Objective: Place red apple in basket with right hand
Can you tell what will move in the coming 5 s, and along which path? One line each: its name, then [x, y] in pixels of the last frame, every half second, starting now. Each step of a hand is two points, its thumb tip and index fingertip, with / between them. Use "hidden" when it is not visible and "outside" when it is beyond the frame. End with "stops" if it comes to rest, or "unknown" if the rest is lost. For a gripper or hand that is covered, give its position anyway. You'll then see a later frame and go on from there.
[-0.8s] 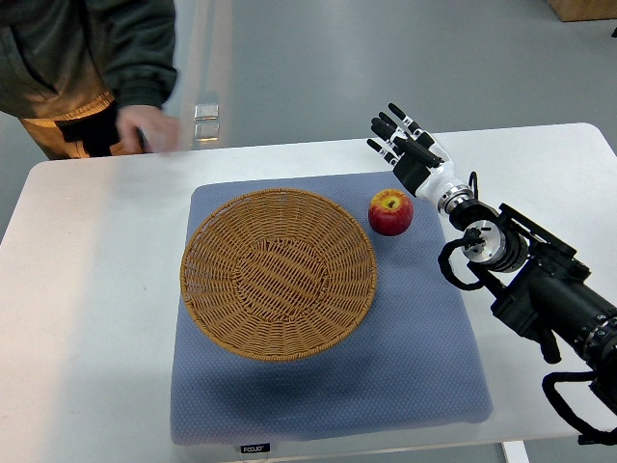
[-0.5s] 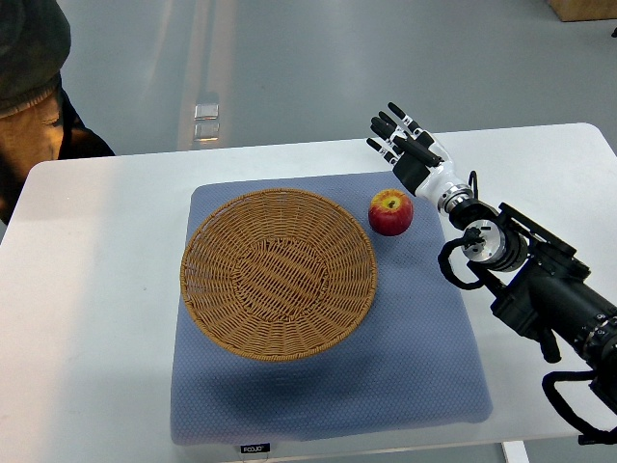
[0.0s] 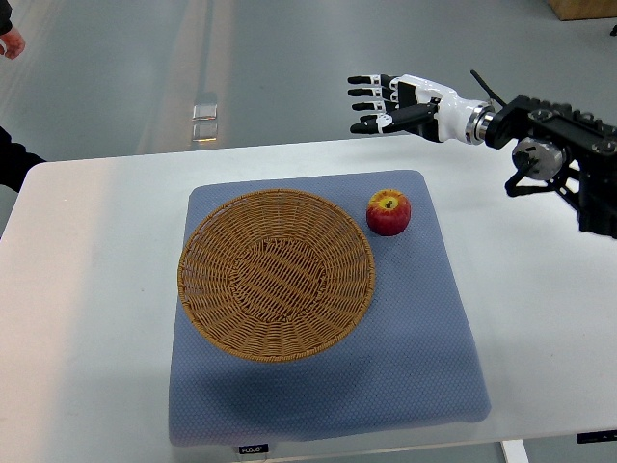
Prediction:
red apple: [389, 213] [389, 213] [389, 213] [389, 213] [393, 211] [374, 150] [323, 196] [282, 239] [277, 261] [276, 264] [273, 269]
black and white robot hand: [352, 128]/[349, 80] [410, 209]/[365, 173] [408, 222]/[368, 184] [407, 235]/[370, 196] [404, 231]/[376, 196] [391, 171]/[353, 132] [341, 217]/[302, 180] [299, 260]/[261, 224] [294, 283]/[257, 246] [292, 285]/[255, 248] [290, 274]/[236, 229]

